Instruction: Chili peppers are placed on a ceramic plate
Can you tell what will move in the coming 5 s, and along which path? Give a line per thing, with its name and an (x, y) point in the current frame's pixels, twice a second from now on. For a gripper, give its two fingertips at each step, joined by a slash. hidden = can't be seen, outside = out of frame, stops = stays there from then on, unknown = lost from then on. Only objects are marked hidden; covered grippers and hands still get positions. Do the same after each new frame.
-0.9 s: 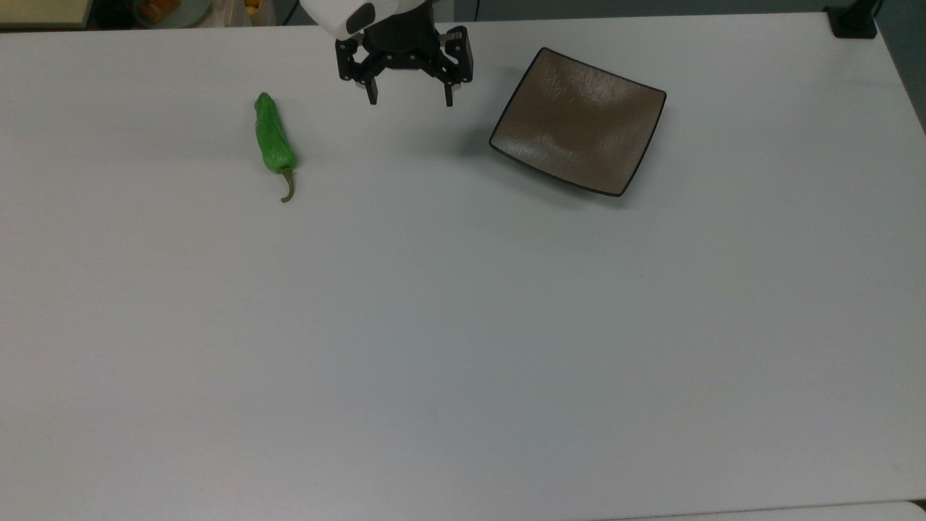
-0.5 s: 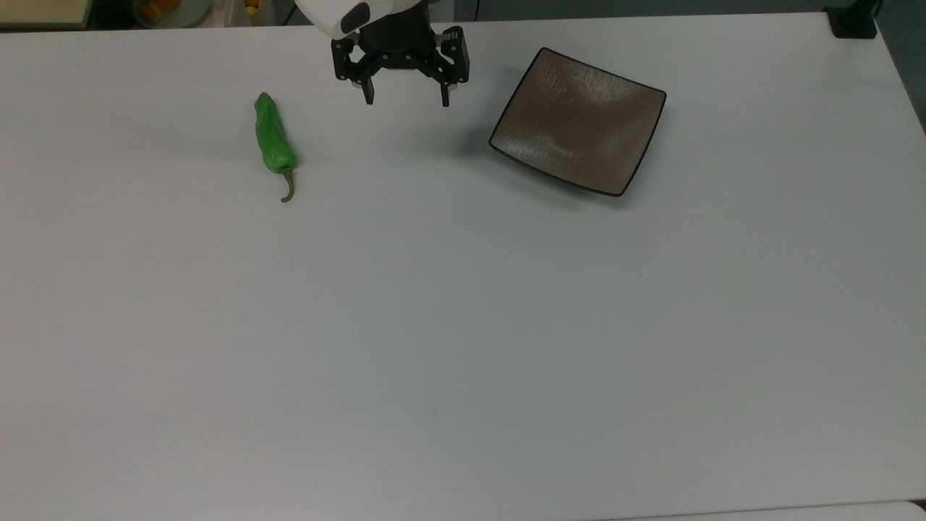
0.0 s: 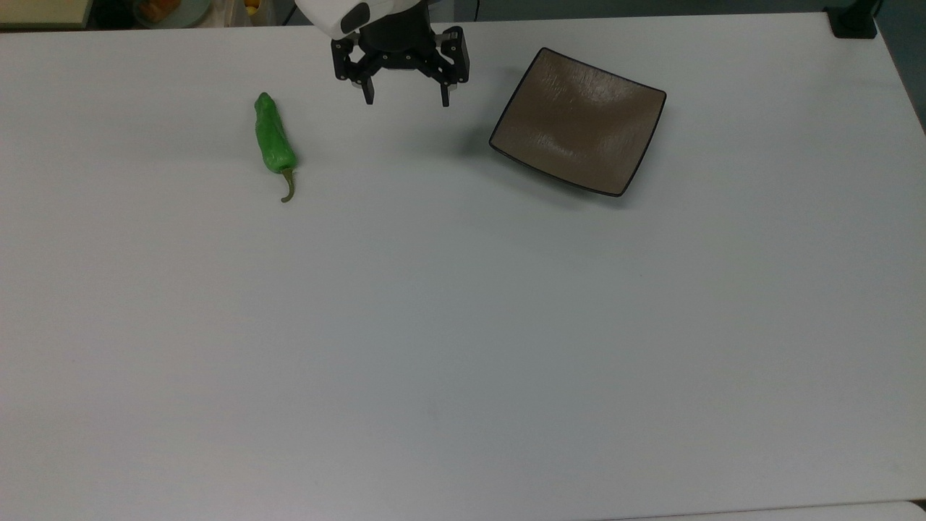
green chili pepper: (275, 142) (275, 142) (275, 142) (275, 142) (275, 142) (274, 142) (268, 144) (270, 142) (325, 144) (415, 144) (504, 133)
gripper: (373, 98)/(442, 100) (358, 99)/(428, 101) (283, 103)/(351, 103) (244, 109)/(309, 107) (232, 121)/(294, 115) (236, 148)/(292, 141) (253, 150)/(278, 147) (253, 147)/(279, 145) (305, 143)/(333, 141) (403, 145)/(432, 142) (487, 135)/(515, 130)

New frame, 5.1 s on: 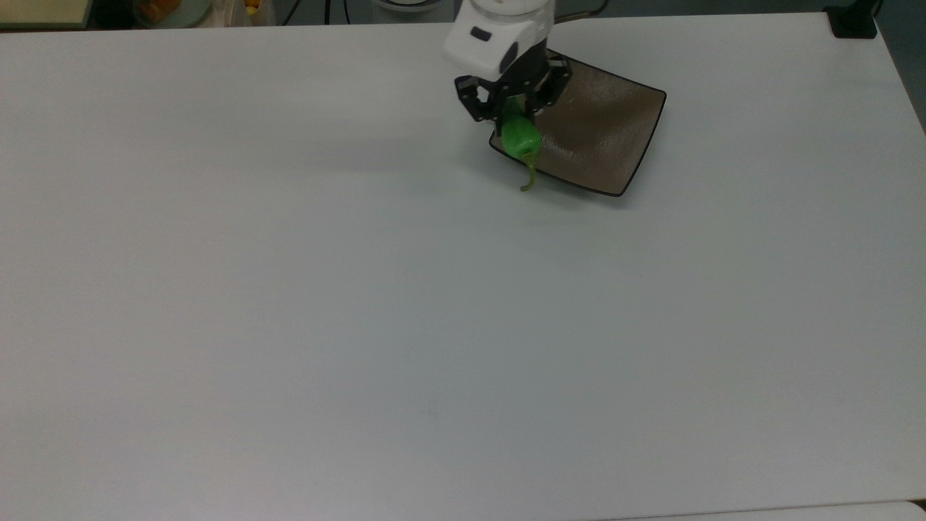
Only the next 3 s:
green chili pepper: (518, 130) (568, 119) (588, 119) (580, 137) stops
gripper: (499, 132)/(527, 127) (551, 121)/(578, 114) (568, 115)/(604, 104) (557, 114)/(617, 96) (521, 124)/(583, 110) (413, 130)/(480, 128) (367, 97)/(436, 100)

